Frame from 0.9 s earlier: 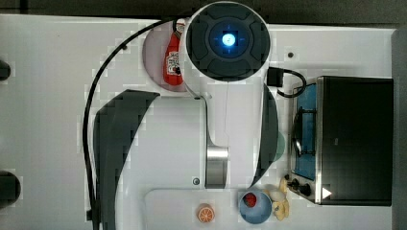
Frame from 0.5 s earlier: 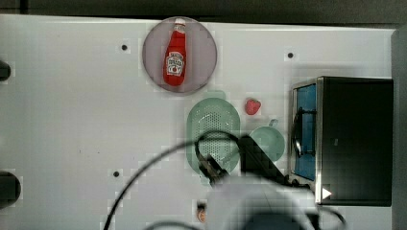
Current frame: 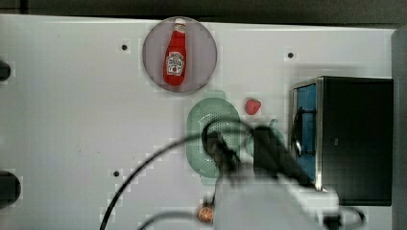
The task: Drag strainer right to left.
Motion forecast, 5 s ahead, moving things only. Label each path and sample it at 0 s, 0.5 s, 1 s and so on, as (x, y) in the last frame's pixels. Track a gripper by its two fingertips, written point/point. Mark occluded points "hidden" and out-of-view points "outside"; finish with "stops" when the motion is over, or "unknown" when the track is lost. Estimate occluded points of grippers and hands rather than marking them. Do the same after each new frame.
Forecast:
green oval strainer: (213, 137) (213, 137) (213, 137) (213, 137) (211, 140) (199, 138) (186, 137) (161, 136) (145, 135) (130, 134) (112, 134)
gripper: (248, 188)/(217, 147) (229, 146)/(213, 117) (216, 146)/(209, 119) (207, 147)/(203, 122) (197, 156)/(194, 131) (190, 152)/(187, 128) (166, 152)/(165, 127) (142, 153)/(141, 127) (126, 152)/(125, 126) (113, 146)/(113, 120) (98, 147)/(98, 121)

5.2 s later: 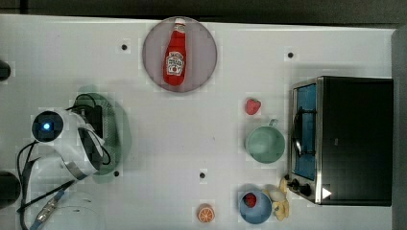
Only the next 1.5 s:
green oval strainer: (104, 135) (98, 136) (93, 138) (92, 139)
gripper: (93, 145)/(92, 120) (82, 148)/(83, 122) (77, 153)/(77, 128) (82, 150)/(75, 123)

